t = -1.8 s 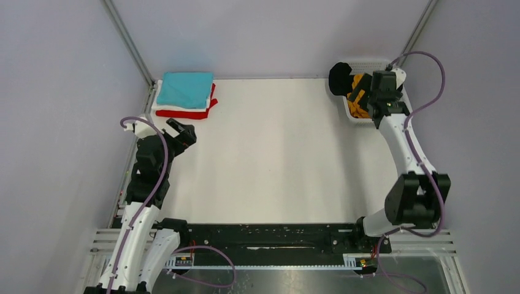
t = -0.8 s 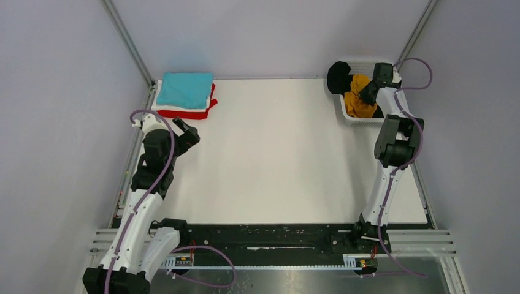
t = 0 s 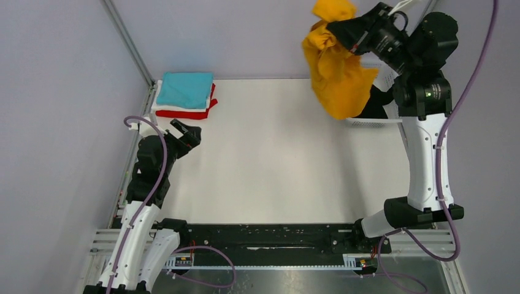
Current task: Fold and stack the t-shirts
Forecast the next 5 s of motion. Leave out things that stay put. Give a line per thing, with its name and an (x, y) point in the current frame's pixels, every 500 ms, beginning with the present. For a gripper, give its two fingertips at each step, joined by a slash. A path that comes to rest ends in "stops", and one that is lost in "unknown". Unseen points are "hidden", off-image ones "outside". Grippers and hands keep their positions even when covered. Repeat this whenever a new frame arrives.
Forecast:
orange t-shirt: (338, 67) (278, 113) (288, 146) (288, 146) (290, 146) (285, 146) (280, 140) (281, 145) (276, 163) (269, 176) (269, 182)
robot's left gripper: (180, 140)/(199, 127) (178, 152)/(194, 136) (197, 160)/(213, 144) (223, 159)/(238, 148) (241, 153)/(241, 153) (232, 149)/(232, 149) (207, 110)/(207, 110) (151, 89)/(152, 89) (158, 79)/(158, 80) (208, 125)/(222, 118) (214, 124)/(234, 114)
robot's right gripper: (331, 24)/(332, 24) (288, 77)/(288, 77) (327, 148)/(345, 160) (310, 164)/(330, 167) (304, 178)/(320, 181) (313, 172)/(313, 172) (353, 134)/(353, 134) (404, 114)/(404, 114) (380, 105)/(380, 105) (307, 117)/(309, 117) (295, 131)/(317, 134)

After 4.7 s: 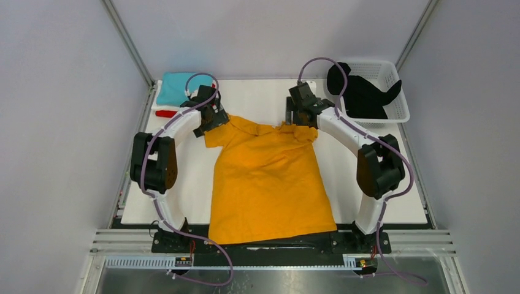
orange t-shirt: (269, 182) (269, 182) (267, 178) (288, 166) (288, 166) (288, 166) (288, 166) (288, 166) (288, 166) (287, 166) (286, 160)
robot's left gripper: (205, 133)/(224, 123) (222, 127)/(241, 118) (231, 153)/(249, 143) (268, 182)/(288, 174) (234, 182)/(256, 175) (215, 201)/(233, 196) (221, 202)/(235, 200) (235, 199)/(236, 199) (228, 204)/(229, 204) (228, 200)/(229, 200) (228, 189)/(229, 188)
robot's right gripper: (291, 120)/(310, 120) (293, 165)/(315, 167) (287, 174)/(308, 179) (273, 118)/(292, 123) (302, 131)/(324, 134) (319, 172)/(340, 180) (324, 176)/(346, 185) (329, 194)/(351, 202) (314, 219)/(331, 220) (312, 217)/(327, 219) (321, 201)/(323, 201)

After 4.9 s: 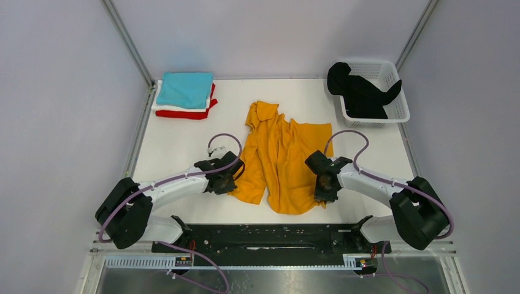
orange t-shirt: (286, 162) (285, 150) (269, 149) (247, 171) (262, 176) (265, 178) stops
robot's left gripper: (228, 189)/(229, 189) (225, 156)/(226, 156) (167, 95)/(168, 95) (102, 73)/(102, 73) (192, 81)/(192, 80) (213, 106)/(214, 106) (209, 99)/(228, 91) (218, 128)/(236, 118) (228, 126)/(245, 114) (237, 113)/(251, 101) (239, 105)/(253, 93)
robot's right gripper: (319, 201)/(324, 202) (329, 175)/(329, 175) (381, 132)/(381, 132) (404, 131)/(404, 131) (348, 117)/(348, 117) (324, 124)/(324, 124) (305, 104)/(326, 108) (294, 130)/(312, 136) (293, 119)/(310, 127) (296, 116)/(313, 125) (299, 107)/(317, 114)

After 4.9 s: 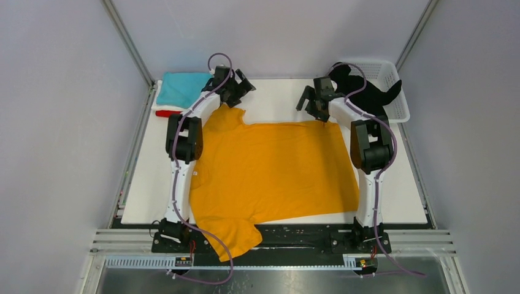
orange t-shirt: (266, 175) (266, 175) (266, 175) (266, 173) (266, 174) (266, 170) (265, 156) (265, 148) stops
robot's left gripper: (241, 101)/(254, 88) (241, 122)/(260, 113) (256, 158)/(276, 152) (252, 161)/(272, 155) (233, 157)/(254, 150) (219, 159)/(238, 149) (223, 130)/(242, 121) (225, 138)/(246, 130) (206, 206)/(230, 201) (210, 224)/(221, 221) (213, 222)/(221, 220)
robot's right gripper: (299, 109)/(316, 117) (303, 120)/(321, 126) (304, 122)/(323, 130) (304, 103)/(322, 110) (305, 127)/(325, 132) (299, 162)/(320, 166) (299, 142)/(318, 148) (307, 143)/(327, 149) (329, 159)/(349, 169) (334, 159)/(354, 170) (334, 161)/(355, 172)

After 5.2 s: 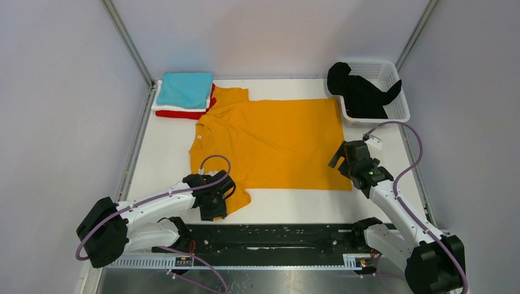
orange t-shirt: (265, 147) (265, 147) (265, 147) (265, 149) (265, 153) (265, 159) (267, 154) (269, 145) (270, 141) stops
robot's left gripper: (213, 219)/(222, 217) (218, 216)/(219, 216) (219, 213)/(219, 213) (218, 213)/(219, 213) (216, 227)/(217, 227) (220, 227)/(221, 227) (224, 183)/(225, 183) (215, 153)/(216, 152) (214, 137)/(214, 137) (207, 130)/(221, 125) (217, 150)/(236, 141)
robot's right gripper: (334, 161)/(355, 172) (335, 162)/(355, 174) (340, 179)/(357, 192) (343, 183)/(346, 185) (347, 192)/(347, 192) (347, 198)/(347, 198) (346, 184)/(346, 184) (349, 167)/(349, 167) (348, 157)/(348, 157) (341, 141)/(354, 150) (312, 150)/(332, 159)

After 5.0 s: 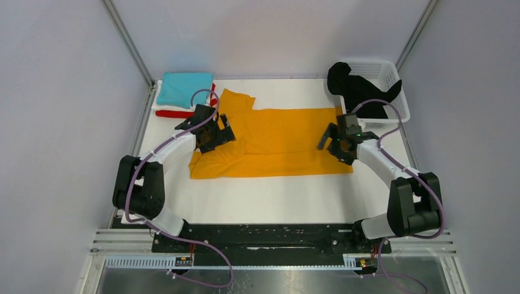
orange t-shirt: (270, 141) (271, 145) (270, 172) (269, 178) stops
robot's left gripper: (214, 148)/(234, 139) (220, 162)/(239, 152) (220, 192)/(238, 182) (216, 200)/(235, 190) (211, 165)/(232, 155) (213, 121)/(234, 112) (218, 119)/(232, 116) (227, 120)/(227, 120) (227, 129)/(227, 129) stops
robot's right gripper: (319, 148)/(339, 159) (301, 161)/(321, 169) (306, 189)/(325, 198) (308, 199)/(326, 211) (315, 175)/(334, 185) (321, 171)/(343, 180) (323, 171)/(344, 181) (327, 170)/(349, 180) (338, 153)/(360, 163) (328, 143)/(347, 134) (335, 149)/(348, 137)

